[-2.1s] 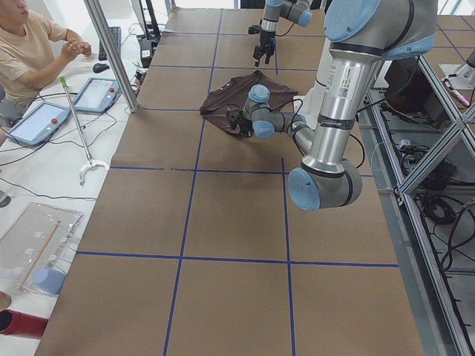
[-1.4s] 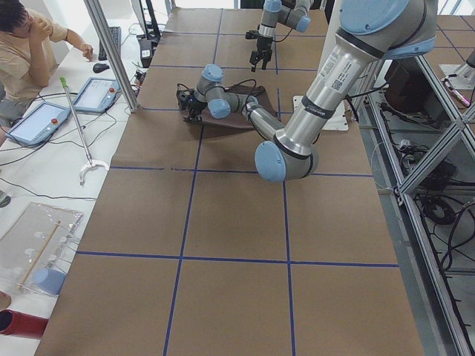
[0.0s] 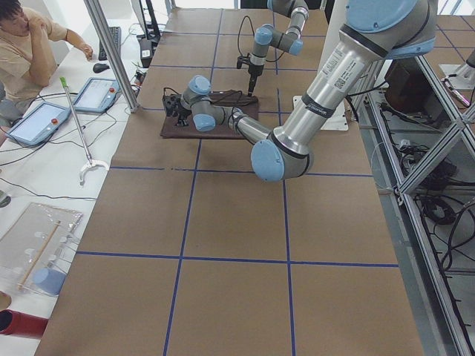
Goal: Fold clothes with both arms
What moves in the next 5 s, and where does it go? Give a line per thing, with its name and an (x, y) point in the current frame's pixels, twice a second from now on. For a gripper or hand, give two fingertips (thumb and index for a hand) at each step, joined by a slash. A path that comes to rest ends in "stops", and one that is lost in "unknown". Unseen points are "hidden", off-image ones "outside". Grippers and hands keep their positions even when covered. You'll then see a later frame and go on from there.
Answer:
human hand on the left: (32, 20)/(34, 16) (54, 30)/(59, 31) (76, 40)/(84, 45) (78, 47)/(85, 50) (79, 53)/(87, 54) stops
robot's left gripper: (176, 125)/(174, 117) (178, 125)/(176, 117) (178, 124)/(176, 116) (179, 124)/(176, 115) (179, 120)/(177, 112) (182, 115)/(180, 106) stops
robot's right gripper: (250, 97)/(252, 89) (251, 104)/(249, 94) (254, 105)/(251, 94) (254, 95)/(250, 85) (257, 88)/(254, 78) (252, 92)/(257, 85) (250, 99)/(256, 96) stops

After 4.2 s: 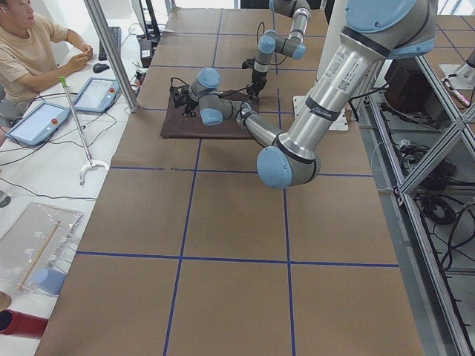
robot's left gripper: (183, 114)/(181, 106) (183, 115)/(181, 106) (184, 116)/(182, 107) (184, 116)/(182, 107) (184, 116)/(182, 107) (185, 116)/(182, 107) (209, 114)/(205, 105) (250, 127)/(245, 118) (261, 134)/(256, 126) (261, 137)/(256, 129) (261, 136)/(257, 130)

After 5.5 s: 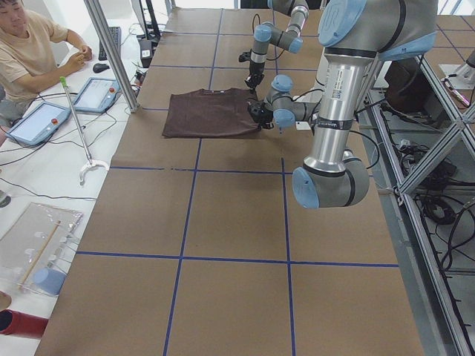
dark brown shirt: (213, 113) (217, 112) (222, 111) (226, 110) (225, 111) (223, 112) stops
robot's left gripper: (259, 127)/(259, 127) (271, 110)/(271, 110) (270, 100)/(270, 99) (245, 104)/(244, 104) (217, 113)/(217, 113) (188, 130)/(187, 124) (192, 129)/(191, 112) (188, 159)/(193, 142) (175, 190)/(186, 169) (169, 215)/(182, 194) (174, 225)/(185, 202)
robot's right gripper: (253, 94)/(253, 93) (261, 80)/(262, 80) (252, 72)/(252, 71) (230, 76)/(231, 76) (214, 86)/(215, 85) (190, 91)/(196, 90) (183, 76)/(195, 74) (197, 52)/(204, 48) (215, 29)/(218, 25) (225, 20)/(226, 15) (226, 15)/(227, 9)

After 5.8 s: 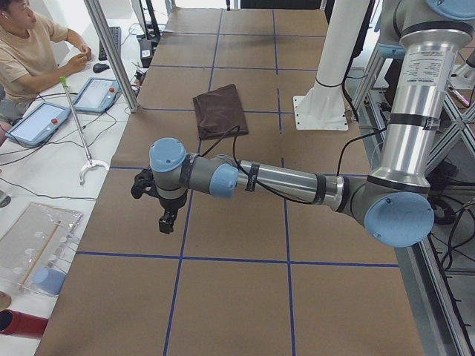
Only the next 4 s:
human hand on the left: (79, 56)/(86, 55) (79, 56)/(86, 55) (79, 56)/(85, 54) (55, 34)/(55, 28) (32, 15)/(28, 4) (36, 18)/(33, 6) (52, 32)/(53, 24) (68, 46)/(73, 42) (79, 54)/(85, 53)
robot's left gripper: (171, 229)/(182, 206) (184, 246)/(195, 222) (202, 242)/(209, 216) (208, 242)/(214, 217) (209, 244)/(214, 218) stops

